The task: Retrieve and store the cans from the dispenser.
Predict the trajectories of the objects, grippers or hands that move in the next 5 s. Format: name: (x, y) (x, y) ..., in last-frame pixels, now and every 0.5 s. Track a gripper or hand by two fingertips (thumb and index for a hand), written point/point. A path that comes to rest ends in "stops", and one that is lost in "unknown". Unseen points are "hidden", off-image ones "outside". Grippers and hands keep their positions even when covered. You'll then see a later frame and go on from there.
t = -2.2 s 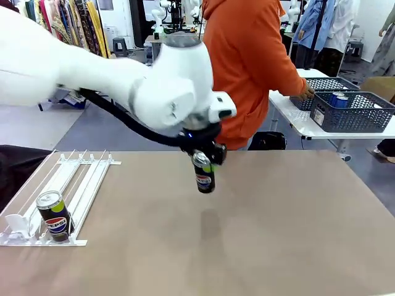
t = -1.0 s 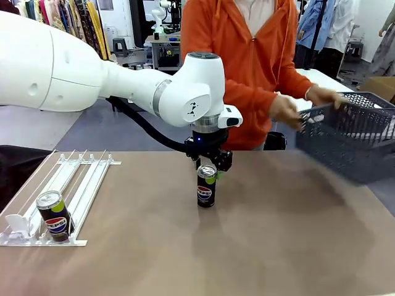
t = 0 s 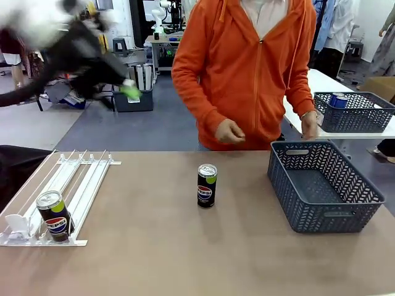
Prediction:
black Pepsi can: (207, 186) (207, 186) (207, 186) (207, 186) (207, 186) (288, 153) (318, 162) (321, 166) stops
human hand on the left: (244, 136)/(241, 141) (228, 143)/(225, 149) (212, 150)/(208, 157) (207, 158)/(200, 165) (218, 169)/(205, 173) (292, 126)/(290, 138) (332, 146)/(327, 158) (280, 130)/(278, 140) (212, 148)/(209, 156) (200, 155)/(196, 163) (200, 157)/(196, 164)
human hand on the right: (305, 137)/(312, 141) outside outside outside outside outside outside (274, 146)/(278, 152) outside outside outside
robot's left gripper: (138, 99)/(117, 109) (16, 106)/(10, 132) (1, 116)/(1, 144) outside (7, 130)/outside (39, 168)/(5, 168) (48, 168)/(12, 168) (64, 185)/(29, 185) (65, 202)/(29, 204) (69, 206)/(34, 209) (66, 209)/(40, 211)

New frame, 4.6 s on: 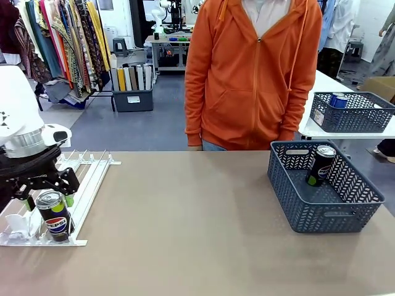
black Pepsi can: (56, 216) (55, 216) (46, 200) (27, 172) (26, 170) (74, 157) (182, 184) (191, 191) (191, 189) (190, 195) (190, 195)
human hand on the left: (201, 155)/(196, 163) (200, 157)/(196, 165) (194, 157)/(190, 164) (185, 158)/(180, 165) (178, 155)/(174, 163) (177, 156)/(172, 164) outside outside outside outside (165, 148)/(160, 154)
human hand on the right: outside outside outside (257, 151)/(261, 158) (254, 151)/(258, 158) (252, 152)/(256, 158) (254, 152)/(258, 158) (254, 152)/(258, 159) (254, 152)/(258, 159) (252, 152)/(256, 158) (249, 152)/(254, 158)
robot's left gripper: (70, 206)/(34, 209) (65, 209)/(42, 211) (61, 199)/(37, 201) (29, 155)/(0, 156) (31, 160)/(3, 160) (83, 151)/(59, 148) (189, 178)/(171, 171) (201, 190)/(184, 183) (202, 187)/(184, 180) (207, 185)/(182, 175) (207, 170)/(179, 163)

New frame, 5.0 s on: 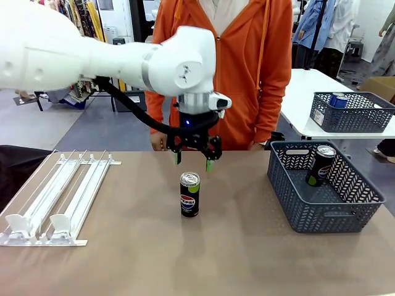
black Pepsi can: (321, 166) (321, 166) (321, 166) (321, 166) (321, 166) (321, 166) (321, 166) (321, 166) (320, 165) (318, 164) (339, 85)
black Pepsi can: (190, 195) (190, 195) (235, 175) (279, 156) (296, 152) (295, 158) (294, 165) (294, 165) (293, 164) (292, 163) (332, 94)
dark gray plastic basket: (324, 186) (324, 186) (324, 186) (324, 186) (324, 186) (324, 186) (324, 186) (324, 186) (324, 186) (324, 184) (353, 101)
human hand on the left: (165, 148)/(160, 154) (162, 116)/(156, 126) (222, 125)/(218, 136) (283, 134)/(281, 145) (280, 141)/(278, 150) (235, 145)/(232, 152) (190, 149)/(186, 154) (209, 147)/(204, 151) (236, 145)/(234, 155) (276, 145)/(279, 166) (327, 85)/(336, 94)
human hand on the right: (249, 152)/(254, 158) (247, 151)/(251, 158) (250, 150)/(254, 155) (253, 149)/(257, 153) (259, 147)/(263, 152) (266, 146)/(270, 152) (273, 146)/(278, 152) (278, 141)/(285, 146) (292, 140)/(302, 142) (320, 142)/(333, 144) (318, 75)/(333, 71)
robot's left gripper: (207, 170)/(179, 163) (134, 135)/(106, 144) (24, 128)/(17, 159) (23, 135)/(25, 167) (18, 135)/(19, 167) stops

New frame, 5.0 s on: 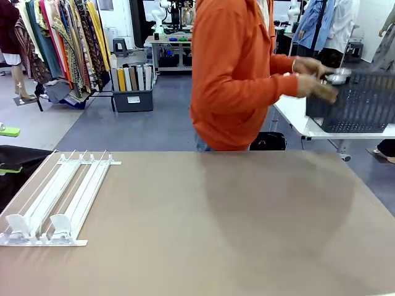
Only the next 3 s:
black Pepsi can: (339, 85) (318, 60) (310, 87) stops
black Pepsi can: (332, 94) (327, 66) (319, 91) stops
dark gray plastic basket: (353, 101) (336, 65) (324, 92) stops
human hand on the left: (327, 85)/(336, 94) (333, 62)/(333, 70) (321, 87)/(324, 91) (272, 124)/(267, 132) (158, 160)/(153, 166) (155, 156)/(151, 164) (147, 160)/(143, 166)
human hand on the right: (318, 75)/(333, 71) (299, 55)/(306, 51) outside (271, 115)/(274, 120) (243, 147)/(248, 151) (235, 151)/(238, 158) (232, 153)/(236, 160)

